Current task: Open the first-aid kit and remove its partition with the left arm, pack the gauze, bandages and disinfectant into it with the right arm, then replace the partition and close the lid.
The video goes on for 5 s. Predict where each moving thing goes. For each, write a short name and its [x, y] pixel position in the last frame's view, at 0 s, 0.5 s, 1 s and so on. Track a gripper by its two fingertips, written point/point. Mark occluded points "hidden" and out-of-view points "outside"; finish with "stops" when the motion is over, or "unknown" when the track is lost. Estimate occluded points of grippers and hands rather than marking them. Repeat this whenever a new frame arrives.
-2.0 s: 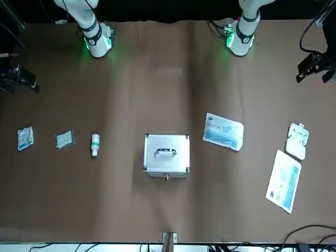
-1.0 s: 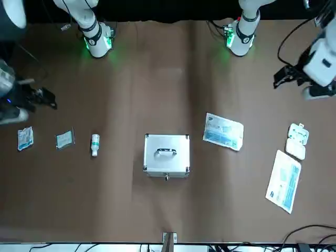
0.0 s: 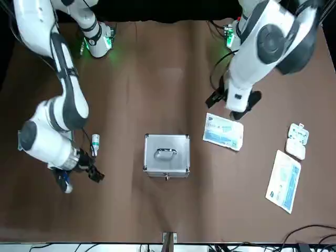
left gripper: [102, 181]/[100, 169] [123, 187]/[120, 170] [140, 186]/[136, 167] [149, 181]/[145, 162] [151, 178]/[147, 160] stops
right gripper: [208, 107]/[229, 109] [188, 119]/[202, 119] [176, 135]/[184, 135] [173, 149]/[177, 149] [171, 154]/[175, 154] [169, 155]/[173, 155] [167, 155]/[172, 155] [167, 154]/[172, 154] [168, 152]/[172, 152] stops

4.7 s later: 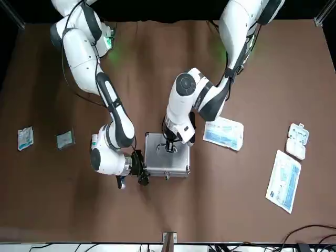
silver first-aid case with hinged lid: [167, 155] [167, 154] [167, 153] [167, 152] [167, 152] [167, 151] [167, 151] [167, 150] [167, 149] stops
right gripper: [168, 152]/[172, 152] [167, 148]/[171, 148] [167, 141]/[170, 141] [167, 138]/[170, 138] [166, 133]/[170, 133] [166, 130]/[169, 130] [166, 128]/[169, 128] [167, 127]/[170, 127] [167, 123]/[170, 123] [166, 120]/[169, 120] [166, 118]/[169, 118]

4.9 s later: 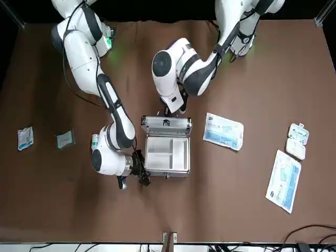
left gripper: [151, 175]/[148, 162] [151, 175]/[148, 162] [151, 175]/[148, 162] [151, 175]/[148, 162] [151, 175]/[148, 162] [151, 175]/[147, 162] [150, 175]/[147, 161] [150, 175]/[146, 160] [149, 174]/[144, 158] [141, 174]/[136, 157] [128, 170]/[120, 155]
right gripper: [166, 119]/[169, 119] [166, 118]/[169, 118] [165, 114]/[169, 114] [162, 92]/[166, 93] [165, 87]/[169, 88] [174, 89]/[178, 89] [189, 98]/[193, 97] [207, 110]/[212, 108] [226, 120]/[230, 118] [249, 122]/[252, 120] [268, 118]/[271, 116]

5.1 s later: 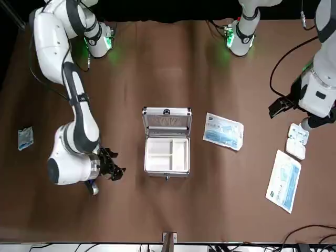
left gripper: [126, 170]/[118, 154] [102, 169]/[102, 163] [71, 156]/[71, 152] [48, 143]/[49, 139] [53, 140]/[53, 136] [64, 139]/[64, 135] [69, 140]/[70, 137] [74, 143]/[74, 139] [83, 145]/[83, 140] [89, 145]/[89, 140] [96, 145]/[96, 140]
right gripper: [270, 118]/[273, 115] [276, 115]/[279, 113] [273, 115]/[276, 114] [271, 105]/[274, 104] [269, 100]/[272, 99] [267, 97]/[270, 96] [246, 106]/[250, 106] [219, 119]/[223, 119] [185, 132]/[189, 133] [168, 139]/[174, 140] [167, 147]/[174, 148]

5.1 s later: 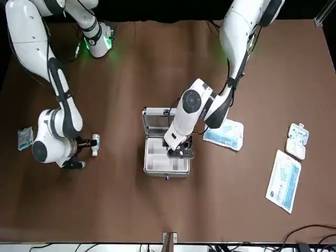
white partition tray: [167, 154] [167, 154] [167, 154] [167, 154] [167, 154] [167, 154] [167, 153] [178, 157] [209, 159] [233, 166] [237, 180]
small white disinfectant bottle: [95, 145] [95, 145] [95, 145] [94, 145] [91, 146] [90, 148] [93, 151] [108, 150] [134, 156] [146, 154] [154, 151]
left gripper: [97, 145]/[97, 140] [100, 143]/[100, 138] [100, 142]/[100, 138] [99, 143]/[99, 139] [96, 144]/[96, 139] [95, 146]/[95, 141] [99, 149]/[99, 144] [114, 149]/[114, 144] [140, 153]/[140, 148] [153, 149]/[153, 144] [161, 145]/[161, 140]
right gripper: [167, 148]/[174, 149] [168, 150]/[175, 151] [169, 151]/[174, 152] [170, 151]/[173, 151] [170, 151]/[173, 151] [170, 150]/[173, 150] [170, 149]/[173, 149] [180, 150]/[183, 150] [212, 152]/[215, 152] [236, 160]/[239, 160] [240, 174]/[243, 174]

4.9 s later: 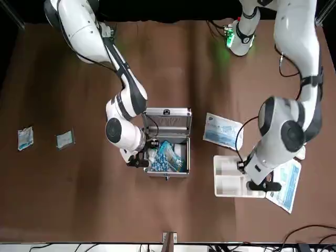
white partition tray: [239, 177] [232, 186] [227, 185] stops
small white disinfectant bottle: [153, 152] [157, 151] [157, 157] stops
left gripper: [159, 146]/[159, 141] [164, 143]/[164, 139] [166, 146]/[166, 140] [153, 153]/[153, 147] [118, 156]/[118, 151] [92, 152]/[91, 147] [67, 146]/[66, 141] [61, 142]/[59, 136] stops
right gripper: [242, 171]/[245, 171] [233, 181]/[237, 181] [230, 180]/[233, 180] [229, 181]/[235, 182] [245, 162]/[250, 164] [256, 142]/[260, 142] [266, 122]/[269, 121] [269, 113]/[273, 111] [271, 116]/[274, 114] stops

